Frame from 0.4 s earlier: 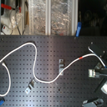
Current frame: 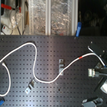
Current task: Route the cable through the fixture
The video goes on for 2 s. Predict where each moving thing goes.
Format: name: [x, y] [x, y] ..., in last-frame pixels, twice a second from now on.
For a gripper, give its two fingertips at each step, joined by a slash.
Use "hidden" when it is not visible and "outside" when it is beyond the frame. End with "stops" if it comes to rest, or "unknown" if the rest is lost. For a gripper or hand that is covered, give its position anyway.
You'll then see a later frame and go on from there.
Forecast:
robot's right gripper: [104, 36]/[104, 35] [103, 31]/[104, 30] [99, 21]/[100, 20] [93, 19]/[94, 18] [90, 18]/[91, 17]

